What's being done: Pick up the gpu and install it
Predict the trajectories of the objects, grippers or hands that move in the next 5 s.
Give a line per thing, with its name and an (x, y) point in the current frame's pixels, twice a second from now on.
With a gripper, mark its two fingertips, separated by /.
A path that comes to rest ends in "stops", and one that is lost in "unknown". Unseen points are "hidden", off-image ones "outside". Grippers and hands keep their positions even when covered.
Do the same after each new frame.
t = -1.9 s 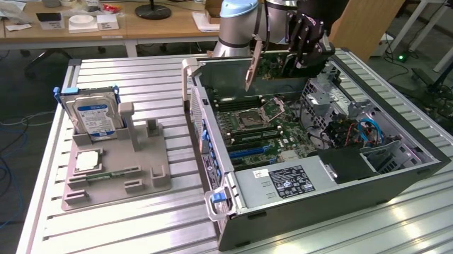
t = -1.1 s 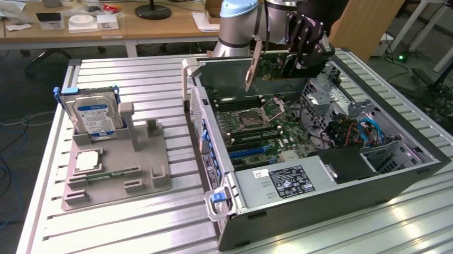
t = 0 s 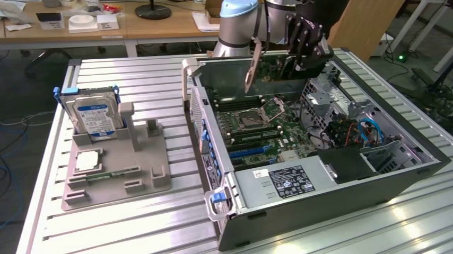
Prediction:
graphics card with metal bracket: (287, 66) (286, 67) (286, 68) (286, 69) (286, 70) (286, 71) (285, 72) (285, 73) (285, 74) (285, 76) (284, 78)
gripper: (288, 71)/(292, 77) (288, 72)/(292, 78) (288, 73)/(292, 79) (289, 74)/(293, 80) (289, 75)/(293, 81) (289, 75)/(293, 81) (289, 76)/(293, 82) (288, 77)/(292, 83) (288, 78)/(292, 84) stops

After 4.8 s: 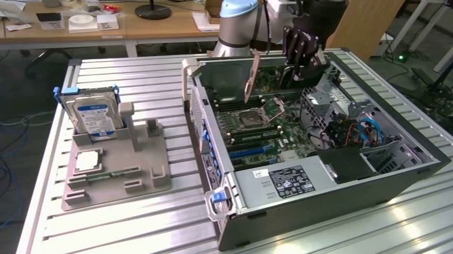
graphics card with metal bracket: (285, 77) (284, 79) (284, 81) (283, 83) (281, 85) (278, 87) (277, 90) (275, 94) (272, 97) (269, 101) (268, 104)
gripper: (287, 81)/(291, 86) (287, 82)/(291, 88) (287, 84)/(291, 90) (287, 86)/(291, 92) (285, 89)/(289, 94) (282, 91)/(286, 97) (281, 94)/(284, 99) (279, 97)/(283, 102) (276, 100)/(280, 106) (274, 103)/(277, 109) (273, 106)/(276, 112)

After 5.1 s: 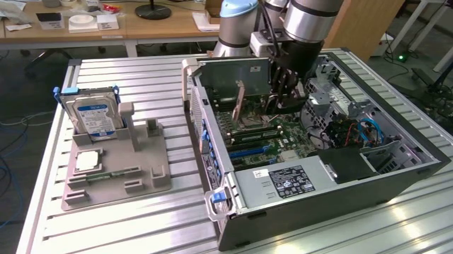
graphics card with metal bracket: (268, 104) (265, 108) (262, 113) (259, 117) (258, 121) (255, 125) (253, 126) (252, 127) (251, 129) stops
gripper: (273, 107)/(276, 113) (269, 110)/(272, 116) (268, 115)/(271, 121) (264, 118)/(267, 124) (265, 123)/(267, 129) (261, 127)/(263, 133) (259, 128)/(262, 134) (259, 128)/(262, 134) (258, 130)/(261, 136) (255, 132)/(258, 138) (255, 134)/(258, 140)

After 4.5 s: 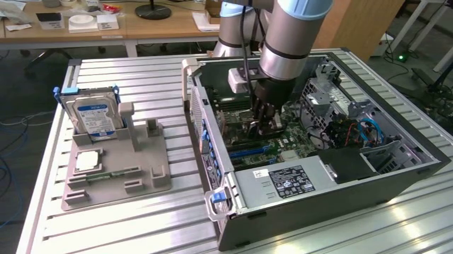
graphics card with metal bracket: (249, 131) (249, 132) (249, 133) (248, 134) (248, 136) (247, 137) (247, 138) stops
gripper: (255, 132)/(258, 138) (255, 134)/(258, 140) (256, 136)/(258, 142) (255, 137)/(258, 143) (255, 138)/(258, 144) (254, 139)/(257, 145) stops

